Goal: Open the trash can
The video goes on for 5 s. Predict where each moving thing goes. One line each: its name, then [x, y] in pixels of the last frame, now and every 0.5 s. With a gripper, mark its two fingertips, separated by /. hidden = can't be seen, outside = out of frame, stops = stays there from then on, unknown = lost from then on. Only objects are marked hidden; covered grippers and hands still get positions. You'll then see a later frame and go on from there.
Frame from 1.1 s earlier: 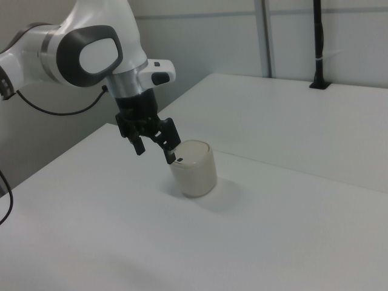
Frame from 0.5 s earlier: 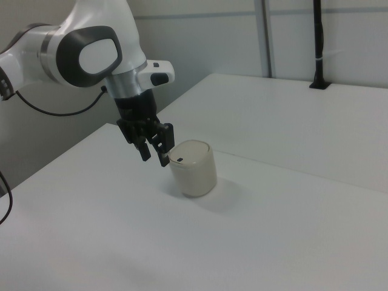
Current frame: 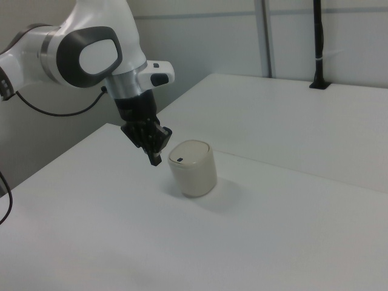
gripper: [160, 163]/[157, 162] [163, 164]/[163, 164] [171, 160]/[171, 160] [179, 156]/[179, 156] [185, 151]/[184, 150] [182, 154]/[181, 154] [182, 155]/[182, 155] [182, 154]/[182, 154] [173, 136]/[173, 136] [157, 139]/[156, 139] [154, 154]/[151, 154]

